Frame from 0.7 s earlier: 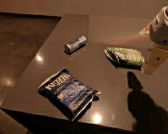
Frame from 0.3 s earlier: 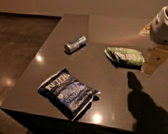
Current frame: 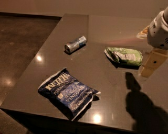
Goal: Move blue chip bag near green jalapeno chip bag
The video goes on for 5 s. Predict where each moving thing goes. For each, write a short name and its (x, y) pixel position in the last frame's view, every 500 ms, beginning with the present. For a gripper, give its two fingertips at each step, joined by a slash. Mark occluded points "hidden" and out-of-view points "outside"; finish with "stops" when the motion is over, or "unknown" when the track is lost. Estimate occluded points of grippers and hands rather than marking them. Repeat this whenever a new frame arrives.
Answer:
blue chip bag: (68, 93) (68, 93) (68, 93) (68, 93) (66, 94) (64, 95) (71, 90) (85, 81) (102, 71) (117, 64) (121, 66)
robot gripper: (137, 36)/(142, 79) (125, 47)/(130, 90) (112, 58)/(117, 101) (98, 68)/(104, 114) (87, 79)/(93, 116) (82, 88)/(84, 110) (89, 85)/(88, 98) (102, 77)/(100, 87) (119, 68)/(116, 78) (134, 60)/(131, 70) (138, 59)/(136, 71)

